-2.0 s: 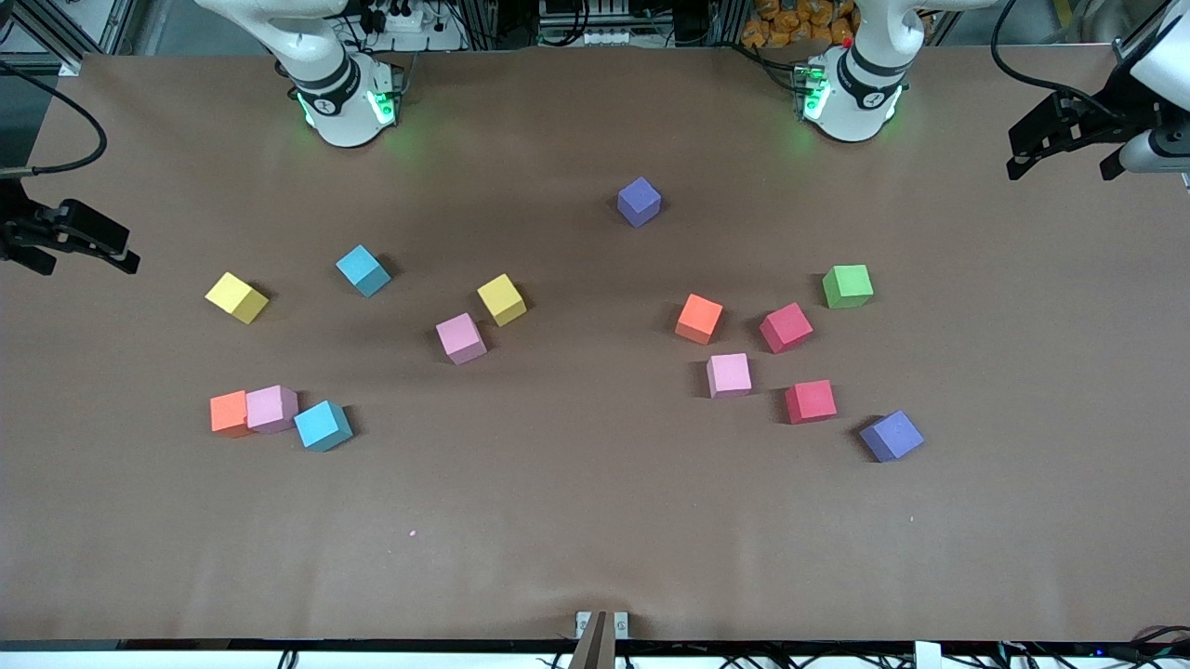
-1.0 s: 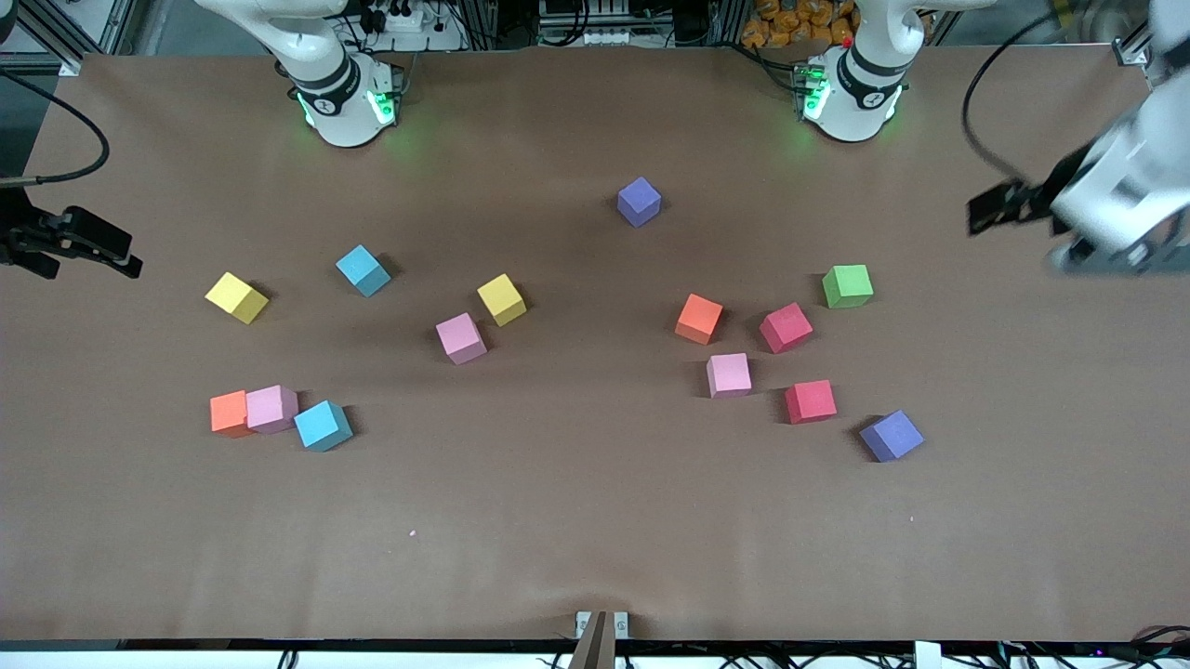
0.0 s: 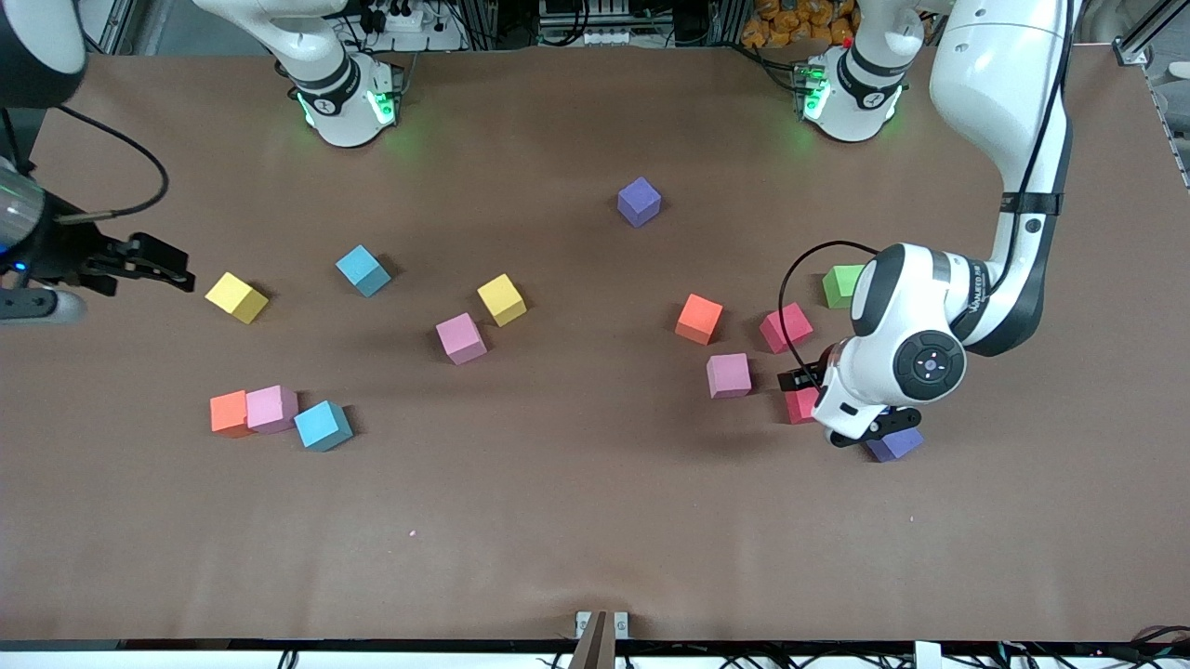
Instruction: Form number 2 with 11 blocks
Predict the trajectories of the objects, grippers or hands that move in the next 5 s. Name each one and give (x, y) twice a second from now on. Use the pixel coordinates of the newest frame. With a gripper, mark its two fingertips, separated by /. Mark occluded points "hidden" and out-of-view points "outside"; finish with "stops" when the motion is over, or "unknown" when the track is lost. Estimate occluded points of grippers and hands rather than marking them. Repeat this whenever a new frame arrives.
purple block: (638, 201) (638, 201) (638, 201) (638, 201) (638, 201) (638, 201) (638, 201) (638, 201) (638, 201) (632, 204) (611, 215)
robot's left gripper: (792, 378)/(844, 363) (784, 376)/(832, 355) (770, 365)/(812, 340) (769, 345)/(810, 320) (766, 338)/(807, 314) (767, 337)/(791, 320) (768, 348)/(792, 330) (770, 342)/(793, 326) (769, 339)/(792, 323) (768, 338)/(791, 322) (760, 333)/(783, 316)
robot's right gripper: (120, 289)/(192, 285) (175, 297)/(244, 289) (265, 271)/(329, 262) (342, 268)/(401, 264) (391, 268)/(445, 269) (473, 237)/(526, 231) (577, 187)/(623, 171) (619, 194)/(659, 174) (618, 208)/(656, 187) (621, 210)/(652, 193) (604, 214)/(627, 206)

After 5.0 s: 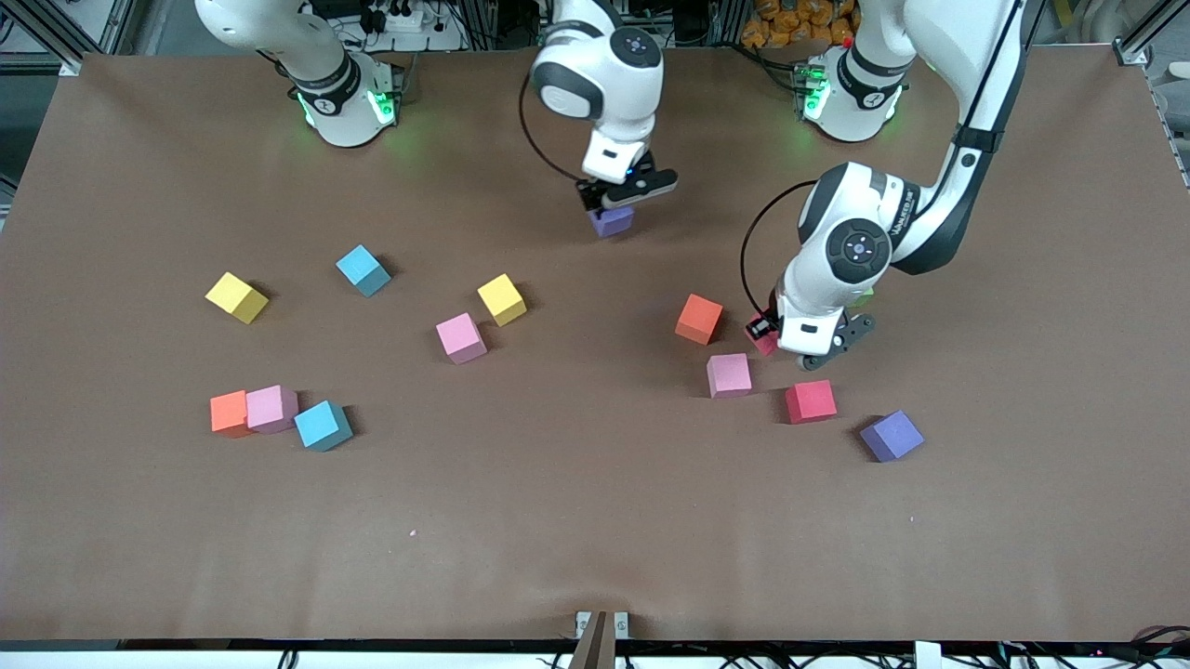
purple block: (610, 216) (508, 274) (418, 322) (361, 337) (352, 335) (360, 327) (376, 316) (439, 282) (507, 229) (538, 200) (543, 193)
red block: (770, 334) (714, 298) (659, 263) (605, 232) (581, 216) (578, 212) stops
robot's left gripper: (759, 332)/(782, 316) (722, 305)/(747, 291) (637, 238)/(664, 231) (584, 210)/(611, 206) (565, 206)/(590, 204) (563, 201)/(591, 201) (547, 207)/(593, 204) (619, 300)/(664, 277) (685, 340)/(716, 302) (682, 332)/(706, 292) (683, 331)/(706, 291)
robot's right gripper: (600, 215)/(624, 207) (507, 274)/(536, 263) (391, 322)/(421, 303) (332, 349)/(357, 323) (336, 344)/(357, 316) (339, 342)/(356, 312) (359, 328)/(373, 298) (424, 295)/(432, 267) (512, 231)/(515, 206) (535, 206)/(535, 182) (539, 201)/(538, 177)

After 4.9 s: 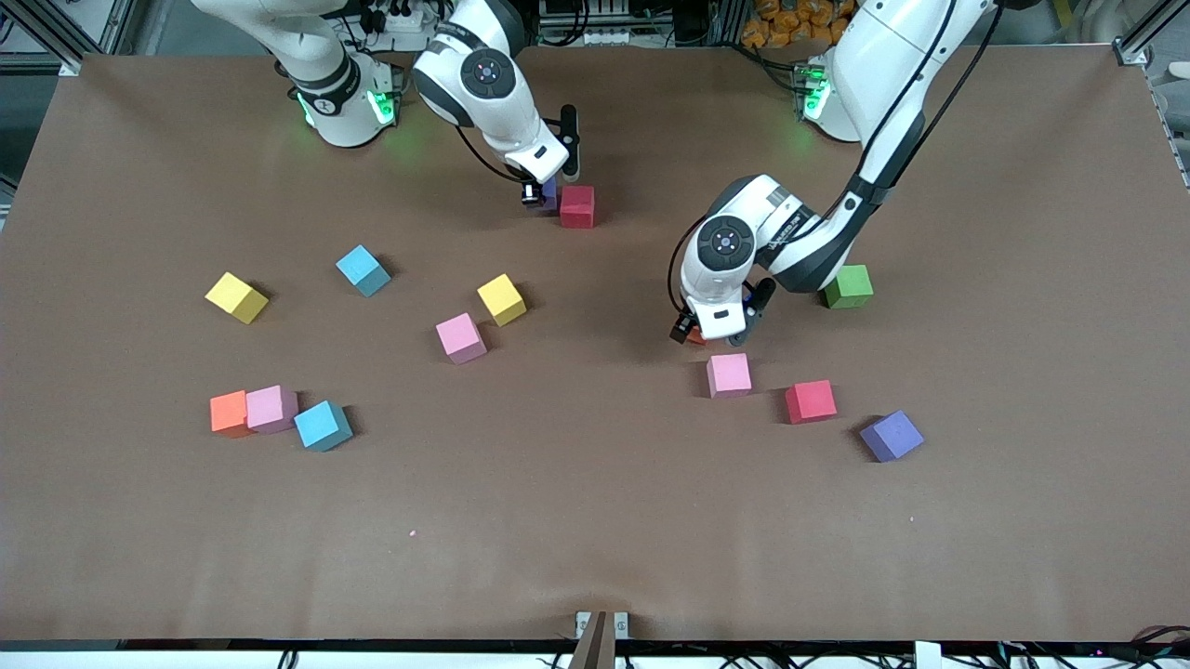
orange block: (699, 318) (701, 322) (702, 322) (694, 310) (686, 294) (697, 295) (682, 267) (668, 243) (659, 233) (643, 216) (629, 207)
robot's left gripper: (683, 331)/(706, 291) (682, 334)/(704, 295) (691, 332)/(703, 306) (687, 324)/(690, 294) (677, 303)/(678, 274) (694, 310)/(690, 281) (673, 279)/(670, 251) (664, 258)/(661, 231) (651, 245)/(648, 218) (639, 231)/(638, 204) (623, 219)/(623, 193)
robot's right gripper: (539, 201)/(538, 177) (543, 204)/(543, 180) (542, 206)/(542, 182) (542, 211)/(542, 187) (545, 214)/(545, 190) (540, 226)/(542, 188) (538, 228)/(540, 186) (531, 222)/(533, 180) (514, 222)/(518, 178) (489, 266)/(492, 220) (455, 323)/(453, 276)

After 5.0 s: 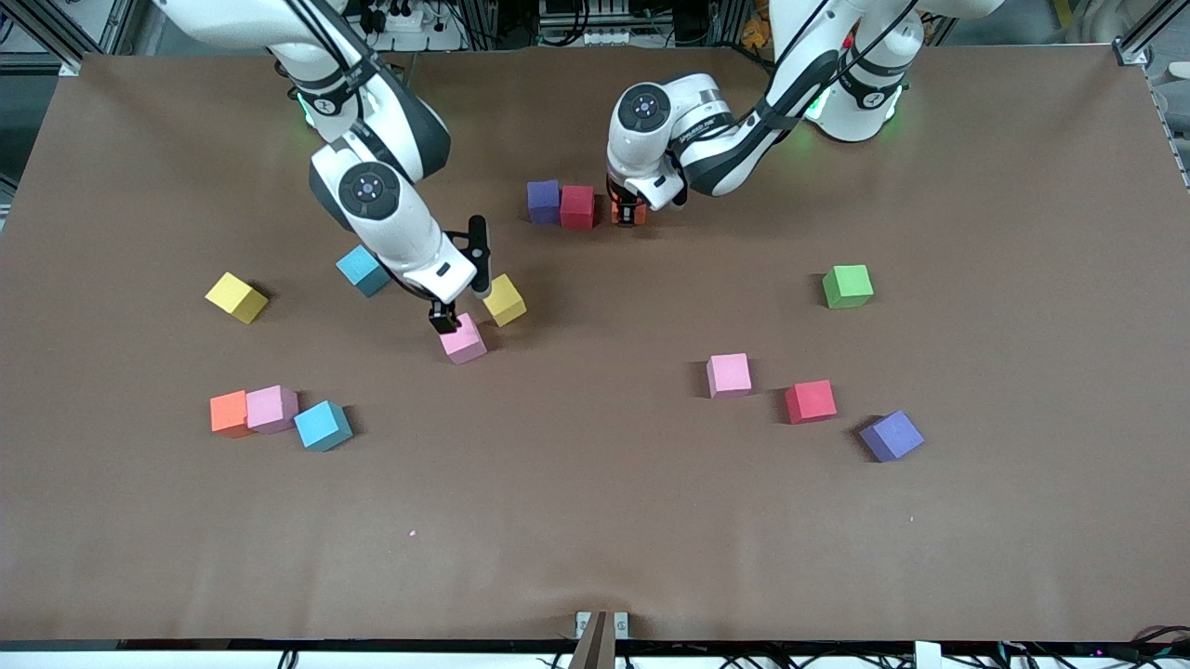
pink block: (459, 338) (463, 338) (463, 338) (463, 338) (463, 338) (463, 344) (460, 348) (471, 336) (480, 323) (520, 287) (566, 256)
robot's left gripper: (622, 219)/(622, 193) (609, 217)/(610, 191) (606, 223)/(607, 196) (603, 224)/(604, 198) (601, 226)/(602, 199) (601, 230)/(602, 191) (604, 229)/(606, 187) (603, 222)/(605, 180) (625, 235)/(625, 191) (702, 306)/(695, 258) (756, 358)/(746, 308)
robot's right gripper: (455, 326)/(453, 279) (459, 344)/(453, 299) (461, 354)/(454, 310) (461, 362)/(454, 319) (461, 362)/(454, 319) (457, 360)/(452, 329) (452, 367)/(449, 339) (466, 345)/(470, 315) (458, 338)/(469, 309) (500, 289)/(526, 270) (572, 227)/(603, 224)

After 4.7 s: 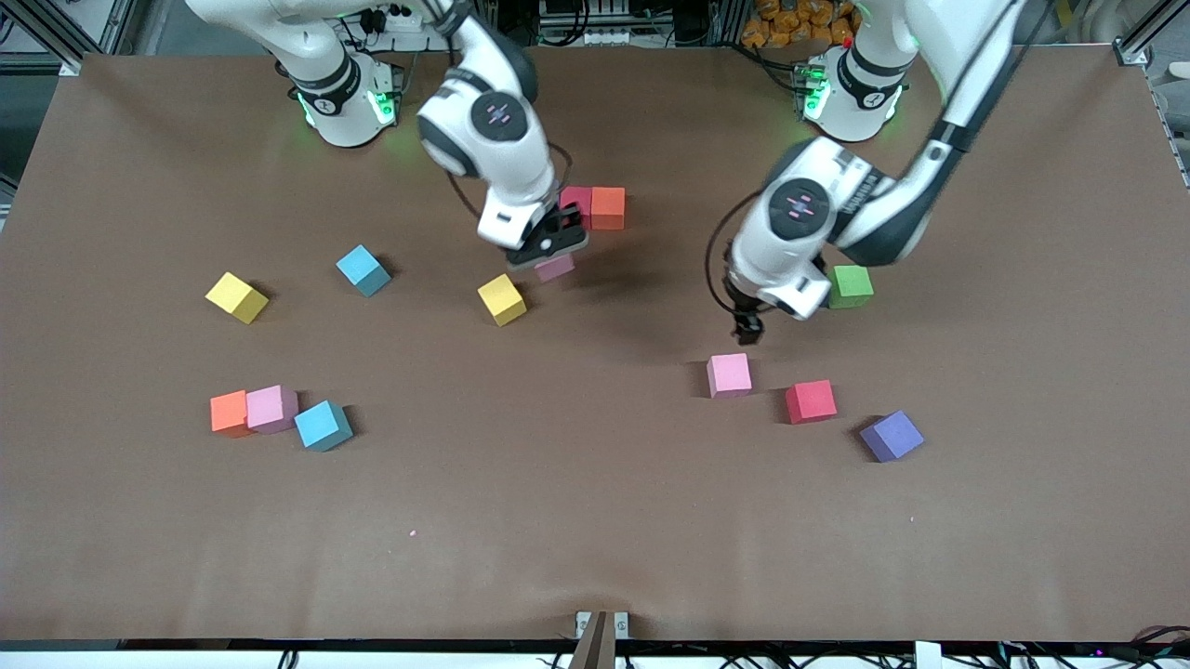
pink block: (552, 260) (578, 252) (604, 244) (614, 241) (608, 243) stops
pink block: (729, 375) (729, 375) (729, 375) (729, 375) (729, 375) (727, 378) (728, 382) (723, 383) (715, 382) (692, 371) (671, 361)
robot's left gripper: (737, 334)/(728, 284) (753, 381)/(744, 331) (736, 391)/(729, 342) (737, 392)/(729, 343) (736, 395)/(728, 347) (734, 396)/(726, 359) (735, 400)/(731, 369) (721, 399)/(725, 368) (710, 395)/(721, 367) (692, 386)/(711, 363) (639, 350)/(666, 336)
robot's right gripper: (534, 256)/(564, 246) (597, 220)/(628, 219) (603, 237)/(631, 238) (600, 237)/(627, 239) (595, 239)/(622, 241) (591, 239)/(617, 241) (589, 238)/(615, 240) (589, 238)/(616, 240) (581, 236)/(626, 240) (557, 228)/(607, 234) (484, 281)/(536, 272)

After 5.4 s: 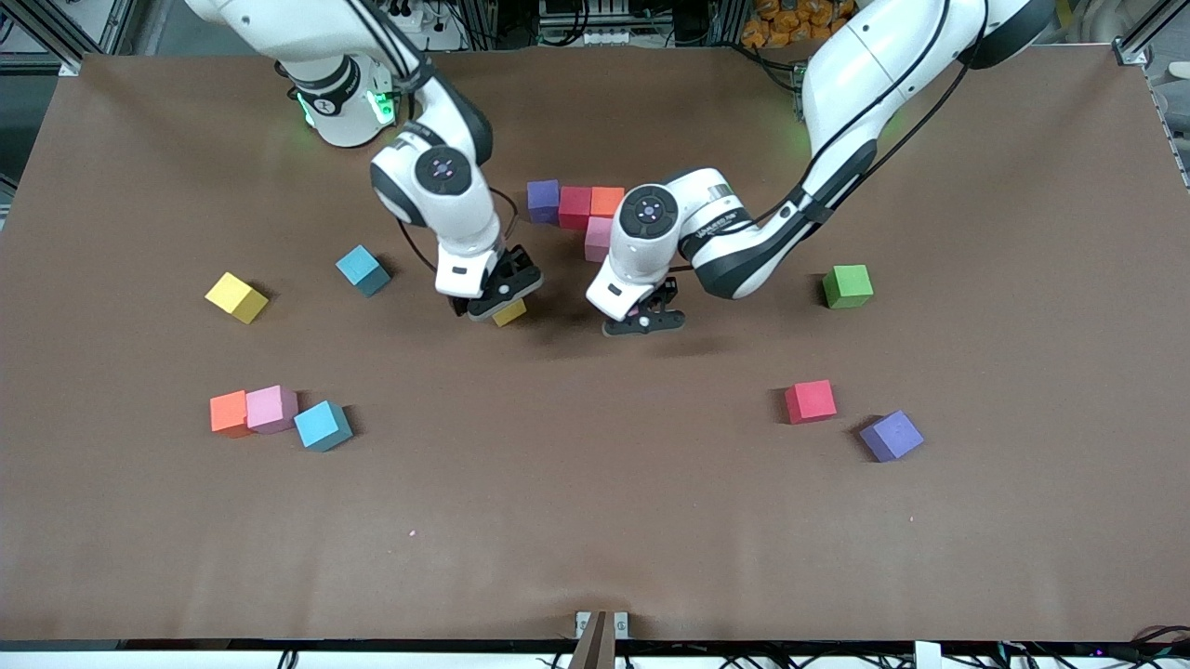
yellow block: (502, 299) (502, 300) (487, 314) (446, 336) (410, 351) (407, 349) (412, 346) (419, 344) (436, 336) (480, 312) (524, 288)
robot's left gripper: (613, 310)/(644, 306) (598, 284)/(629, 284) (590, 271)/(620, 272) (587, 266)/(616, 268) (586, 278)/(616, 279) (580, 273)/(609, 274) (578, 270)/(607, 271) (579, 269)/(616, 270) (573, 277)/(623, 274) (635, 325)/(686, 307) (751, 374)/(793, 343)
robot's right gripper: (476, 314)/(519, 289) (479, 315)/(518, 287) (464, 325)/(492, 304) (427, 341)/(451, 323) (387, 358)/(409, 335) (388, 357)/(408, 332) (390, 356)/(405, 328) (394, 355)/(408, 327) (413, 353)/(424, 324) (454, 332)/(460, 303) (513, 301)/(516, 273)

